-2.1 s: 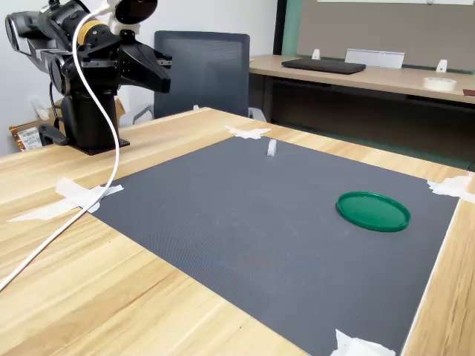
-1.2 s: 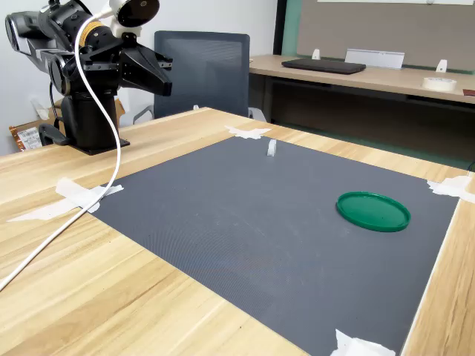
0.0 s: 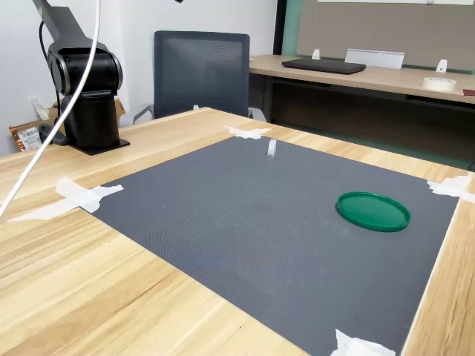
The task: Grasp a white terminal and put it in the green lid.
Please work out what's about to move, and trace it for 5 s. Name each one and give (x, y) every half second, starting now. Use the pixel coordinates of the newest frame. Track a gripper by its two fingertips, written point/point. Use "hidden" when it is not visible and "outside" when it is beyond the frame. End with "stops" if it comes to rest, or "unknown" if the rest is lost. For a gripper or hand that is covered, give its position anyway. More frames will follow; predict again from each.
gripper: (186, 3)/(186, 3) (203, 4)/(203, 4) (210, 5)/(210, 5) (223, 6)/(225, 5) (244, 4)/outside (257, 51)/(275, 53) (265, 88)/(288, 92) (270, 97)/(297, 98) (265, 125)/(291, 131) (260, 140)/(285, 148) (268, 147)/(281, 152)

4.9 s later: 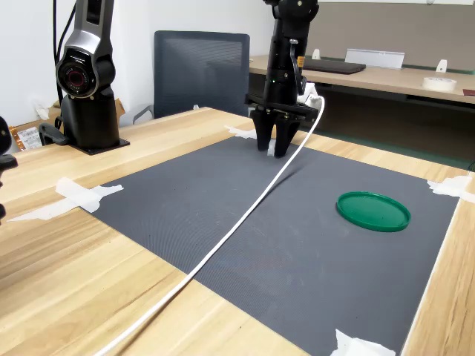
white terminal block: (272, 148) (269, 148) (287, 138) (351, 112) (367, 142) (358, 170) (355, 182) (352, 198) (351, 202) stops
gripper: (264, 146)/(282, 153) (271, 148)/(276, 150) (290, 139)/(295, 141) (354, 116)/(359, 116) (372, 141)/(376, 143) (362, 171)/(365, 174) (360, 182)/(364, 185) (355, 175)/(371, 190) (360, 109)/(374, 113) (310, 37)/(310, 36) outside

